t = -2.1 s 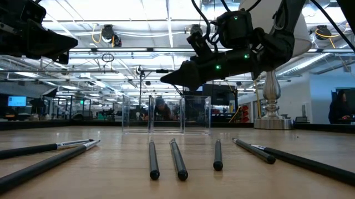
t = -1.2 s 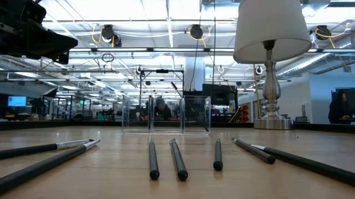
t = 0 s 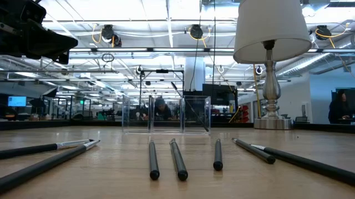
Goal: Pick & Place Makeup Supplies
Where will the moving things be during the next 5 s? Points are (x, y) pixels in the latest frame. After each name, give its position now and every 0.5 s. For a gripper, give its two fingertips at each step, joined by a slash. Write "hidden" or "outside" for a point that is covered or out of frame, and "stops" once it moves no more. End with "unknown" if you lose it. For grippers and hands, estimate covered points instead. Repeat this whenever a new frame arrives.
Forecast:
thin black makeup brush with silver ferrule: hidden hidden hidden (336, 148) (316, 142) (311, 140) (307, 139) (310, 134) (311, 139) stops
robot's right gripper: outside outside outside (339, 147)/(339, 147) (313, 120)/(313, 120) (342, 96)/(341, 96) (354, 106)/(339, 100) (349, 123)/(337, 120) (348, 114)/(336, 112) outside/(345, 117) outside/(344, 127)

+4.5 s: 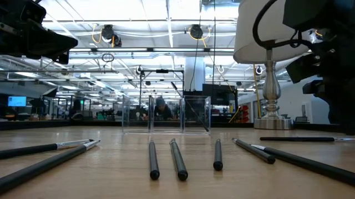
thin black makeup brush with silver ferrule: (311, 139) (311, 139) (309, 139) (296, 132) (270, 108) (243, 73) (219, 38) (272, 74) (344, 128) (348, 135) (348, 135)
robot's right gripper: outside/(345, 117) outside/(344, 127) (354, 129)/(352, 128) (334, 112)/(334, 112) (301, 76)/(301, 76) (271, 44)/(271, 44) (240, 14)/(240, 14) (215, 18)/(215, 18) (238, 34)/(238, 34) (292, 48)/(292, 48) (324, 101)/(322, 99)

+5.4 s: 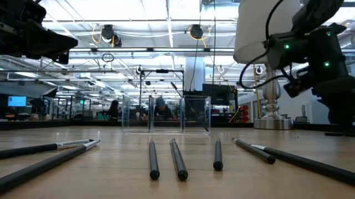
thin black makeup brush with silver ferrule: (348, 135) (348, 135) (331, 132) (311, 128) (278, 120) (256, 135) (251, 136) stops
dark gray makeup pencil: (254, 151) (254, 151) (254, 151) (254, 151) (254, 151) (259, 151) (265, 152) stops
long black makeup brush: (308, 164) (308, 164) (308, 164) (308, 164) (309, 164) (317, 166) (326, 170) (322, 174) stops
robot's right gripper: (343, 115)/(342, 113) (346, 126)/(346, 126) (325, 121)/(325, 121) (287, 111)/(287, 111) (261, 91)/(261, 91) (233, 67)/(233, 67) (285, 93)/(285, 93) (291, 116)/(284, 114) (300, 122)/(291, 122) (293, 127)/(286, 126) (288, 127)/(283, 127)

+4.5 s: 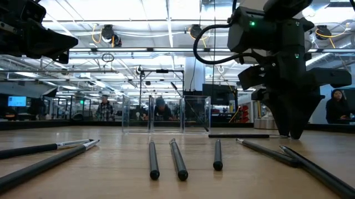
thin black makeup brush with silver ferrule: (250, 136) (249, 136) (248, 136) (245, 125) (233, 96) (213, 75) (195, 72) (180, 72) (179, 82) (177, 92) (175, 106)
robot's right gripper: (293, 127)/(286, 126) (288, 127)/(283, 127) (289, 133)/(286, 132) (298, 128)/(298, 128) (262, 83)/(262, 83) (241, 53)/(241, 53) (211, 37)/(211, 37) (205, 56)/(205, 56) (205, 67)/(205, 67) (201, 77)/(201, 77) (200, 75)/(197, 72)

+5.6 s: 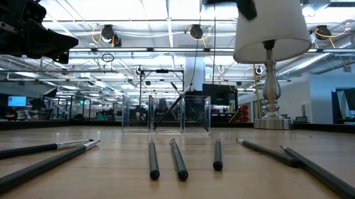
robot's left gripper: (77, 42)/(76, 41) (77, 42)/(75, 41) (77, 42)/(75, 41) (77, 42)/(75, 41) (76, 17)/(73, 14) (69, 33)/(67, 31) (84, 32)/(82, 29) (98, 65)/(97, 63) (110, 74)/(109, 72) (124, 68)/(123, 66) (162, 79)/(161, 78)
robot's right gripper: (214, 5)/(213, 0) outside outside/(247, 2) (254, 1)/(251, 5) (251, 6)/(248, 9) (247, 15)/(245, 17) (247, 14)/(245, 16) (243, 20)/(242, 22) (241, 25)/(241, 27) stops

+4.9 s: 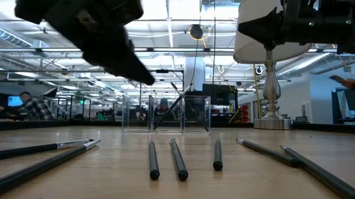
robot's left gripper: (155, 81)/(154, 80) (165, 94)/(164, 93) (142, 107)/(141, 106) (104, 124)/(100, 123) (93, 126)/(89, 125) (99, 125)/(95, 125) (104, 126)/(101, 125) (81, 129)/(77, 128) (95, 108)/(95, 105) (79, 92)/(78, 89) (23, 64)/(20, 59)
robot's right gripper: (241, 25)/(241, 27) (241, 26)/(241, 28) (241, 23)/(241, 24) (242, 22)/(241, 24) (241, 23)/(241, 24) (241, 24)/(241, 25) (241, 25)/(241, 27) (241, 24)/(241, 25) (244, 13)/(244, 14) outside outside

